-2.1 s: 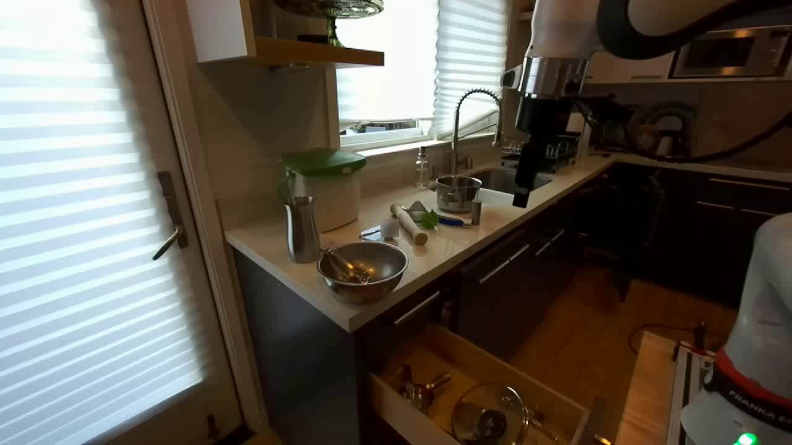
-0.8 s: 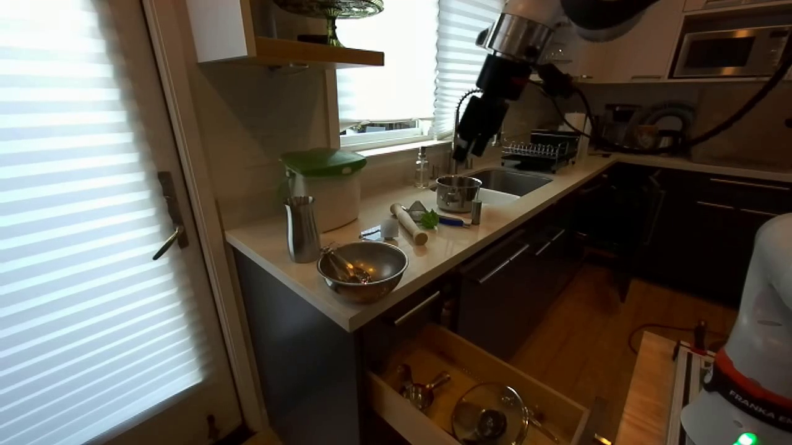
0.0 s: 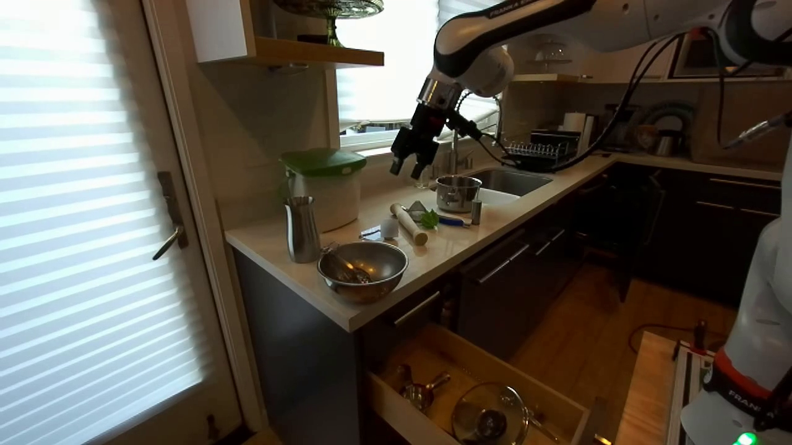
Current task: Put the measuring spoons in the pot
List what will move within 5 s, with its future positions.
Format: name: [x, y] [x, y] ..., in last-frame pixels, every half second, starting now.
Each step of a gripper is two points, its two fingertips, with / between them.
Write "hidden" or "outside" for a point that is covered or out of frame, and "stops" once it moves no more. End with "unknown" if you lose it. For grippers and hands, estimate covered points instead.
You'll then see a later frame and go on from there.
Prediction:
gripper: [415, 180]/[396, 176] [409, 193]/[391, 186] [403, 184]/[386, 180] [399, 174]/[382, 180] [378, 168]/[361, 175] [353, 173]/[337, 179] [350, 173]/[333, 179] [353, 198]/[335, 204] [350, 230]/[332, 236] [339, 239]/[323, 244] [334, 246]/[325, 248]

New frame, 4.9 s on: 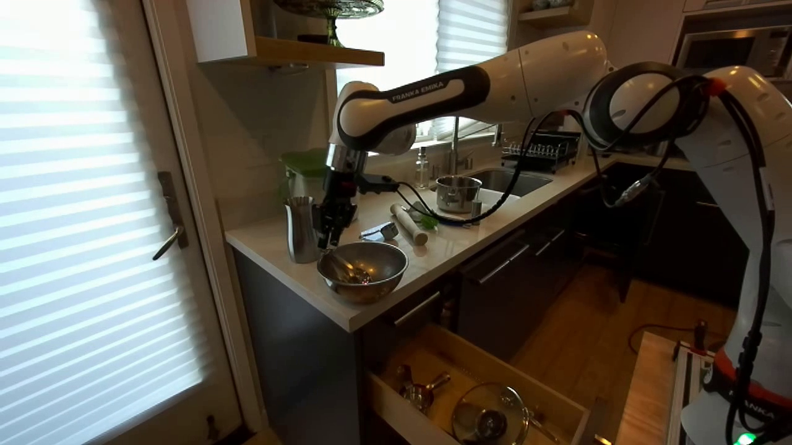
metal measuring spoons: [349, 268] [341, 251] [334, 233] [367, 189] [389, 184] [411, 178] [432, 172] [452, 166] [454, 173] [456, 180] [458, 187]
gripper: [335, 244]/[324, 247] [329, 244]/[327, 244] [330, 204]/[329, 205] [362, 154]/[361, 153] [388, 152]/[387, 152] [437, 137]/[436, 137] [445, 136]/[444, 136] [464, 141]/[463, 140] [463, 147]/[462, 147] [460, 154]/[459, 154] [464, 171]/[463, 171]

